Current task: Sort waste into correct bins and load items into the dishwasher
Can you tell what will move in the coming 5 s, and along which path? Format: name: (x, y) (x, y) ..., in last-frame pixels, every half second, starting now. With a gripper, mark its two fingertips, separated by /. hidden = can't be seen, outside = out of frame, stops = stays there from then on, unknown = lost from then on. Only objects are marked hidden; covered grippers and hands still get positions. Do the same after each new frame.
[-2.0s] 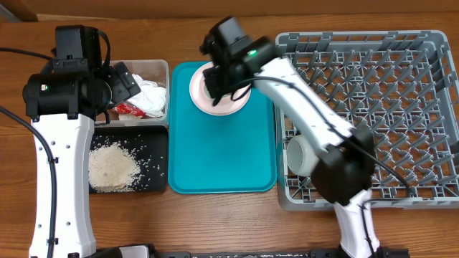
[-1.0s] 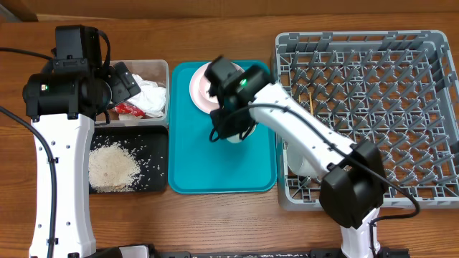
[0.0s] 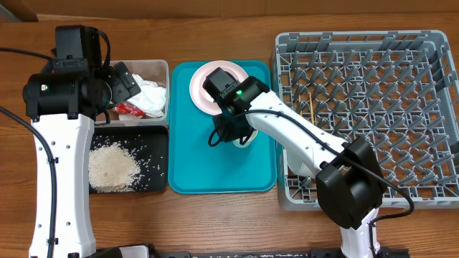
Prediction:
white cup: (243, 135) (244, 135) (243, 135) (246, 130) (259, 104) (271, 94) (279, 98) (285, 102) (293, 99) (297, 110) (298, 119)
grey bowl: (306, 155) (306, 155) (306, 155) (306, 155) (306, 155) (306, 155) (306, 155) (306, 155) (305, 155) (307, 155) (316, 157)
robot's right gripper: (230, 135)/(234, 134) (230, 141)/(235, 139) (230, 141)/(235, 140) (233, 140)/(233, 140) (236, 118)/(237, 118) (284, 88)/(284, 88) (282, 97)/(282, 97) (289, 102)/(289, 103) (297, 109)/(298, 110) (301, 126)/(306, 128) (318, 125)/(325, 128)

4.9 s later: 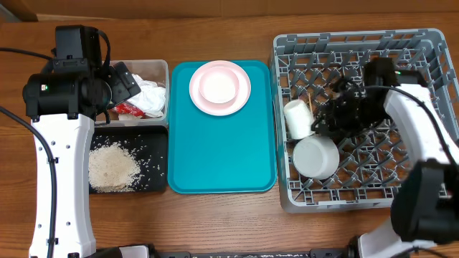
white cup: (298, 119) (298, 120) (298, 121) (298, 123) (298, 125) stops
robot's right gripper: (311, 129)/(317, 131) (325, 112)/(330, 113) (299, 92)/(299, 92) (302, 111)/(302, 111) (309, 112)/(310, 112) (297, 121)/(300, 121) (306, 129)/(307, 129) (294, 120)/(294, 120) (303, 130)/(303, 130) (309, 111)/(311, 112) (332, 139)/(334, 140)

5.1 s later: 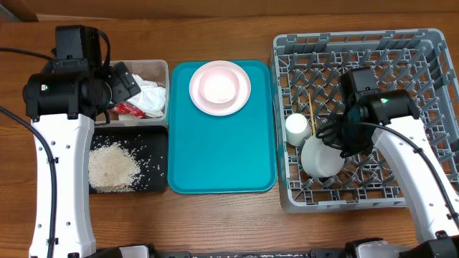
grey bowl: (323, 156) (321, 154) (319, 154) (316, 155) (316, 155) (316, 155) (316, 155) (316, 155) (316, 155) (313, 157) (311, 158)
robot's right gripper: (333, 143)/(336, 144) (327, 153)/(330, 154) (304, 149)/(306, 150) (320, 140)/(324, 142) (338, 132)/(342, 134) (339, 141)/(344, 143) (337, 137)/(342, 139) (337, 136)/(341, 138) (336, 137)/(340, 139) (331, 143)/(336, 145) (328, 136)/(333, 138)

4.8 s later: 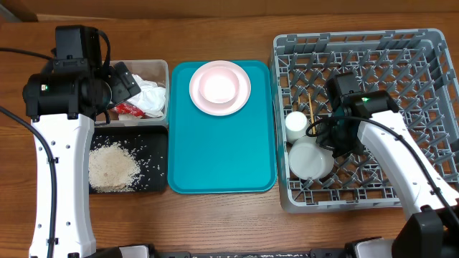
robot's right gripper: (329, 146)/(334, 147) (306, 97)/(314, 99) (250, 78)/(260, 76) (217, 106)/(222, 104) (207, 119)/(216, 115) (206, 120)/(216, 115) (212, 130)/(222, 125) (211, 129)/(221, 123) (202, 131)/(213, 122) (211, 117)/(224, 107) (210, 123)/(224, 113)

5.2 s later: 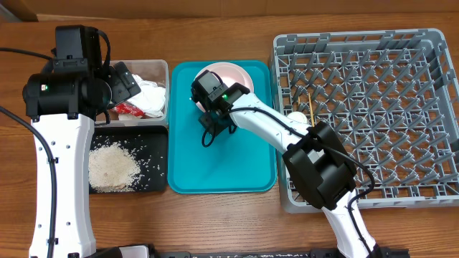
small pink bowl: (222, 88) (223, 100) hidden (224, 120) (224, 120) (224, 120) (224, 120) (226, 111) (249, 90) (284, 65) (294, 69)
pink plate: (223, 90) (224, 102) (225, 124) stops
robot's right gripper: (210, 127)/(224, 116) (215, 141)/(229, 130) (211, 162)/(225, 152) (194, 123)/(203, 117) (202, 121)/(212, 116) (206, 123)/(215, 119) (210, 128)/(217, 124) (214, 125)/(214, 125) (250, 46)/(250, 46) (304, 44)/(304, 44) (298, 66)/(298, 66)

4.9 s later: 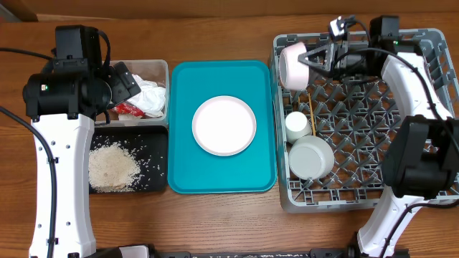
small pink bowl: (294, 67) (294, 76) (311, 98) stops
pink plate: (224, 125) (224, 125) (224, 125) (224, 125) (224, 125) (223, 126) (223, 129) (222, 132) (219, 137) (215, 145) (214, 145)
robot's right gripper: (299, 62)/(299, 62) (300, 68)/(300, 69) (341, 66)/(340, 74) (375, 70)/(381, 79) (298, 89)/(315, 91) (233, 117)/(252, 116) (207, 143)/(224, 141) (193, 162)/(211, 158) (188, 168)/(206, 163) (186, 174)/(201, 169) (214, 139)/(232, 135)

